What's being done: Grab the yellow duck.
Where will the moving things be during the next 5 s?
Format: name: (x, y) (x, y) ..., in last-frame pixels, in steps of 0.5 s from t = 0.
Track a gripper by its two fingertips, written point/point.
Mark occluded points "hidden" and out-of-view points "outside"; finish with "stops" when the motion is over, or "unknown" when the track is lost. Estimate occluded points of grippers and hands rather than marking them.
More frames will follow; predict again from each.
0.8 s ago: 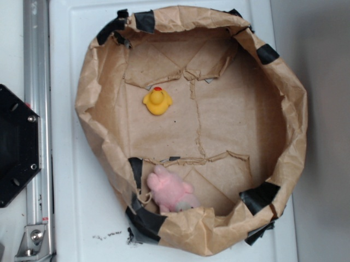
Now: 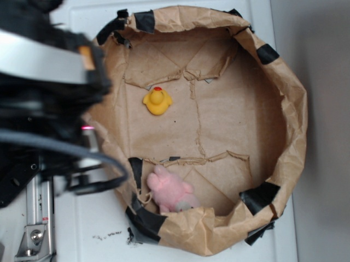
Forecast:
yellow rubber duck: (157, 102) (157, 102) (157, 102) hidden hidden (157, 102) (152, 106) (148, 112) (145, 117) stops
black robot gripper: (91, 147)/(90, 63) (141, 141)/(139, 66) (171, 136)/(169, 68) (164, 133)/(163, 65) (156, 123)/(156, 59) (161, 112)/(161, 59) (157, 131)/(162, 76) (154, 150)/(161, 92) (156, 155)/(162, 102) (160, 148)/(164, 108) (169, 137)/(172, 96)

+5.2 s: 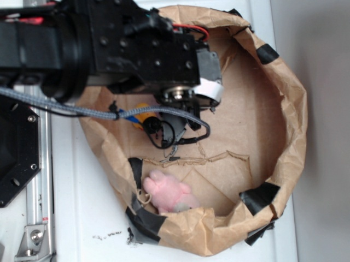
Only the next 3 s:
yellow rubber duck: (144, 117) (144, 117) hidden hidden (148, 114) (169, 111) (205, 108)
black robot gripper: (173, 132)/(175, 90) (156, 140)/(160, 80) (142, 142)/(148, 77) (139, 144)/(145, 84) (146, 133)/(151, 96) (171, 127)/(174, 99) (208, 123)/(210, 94)

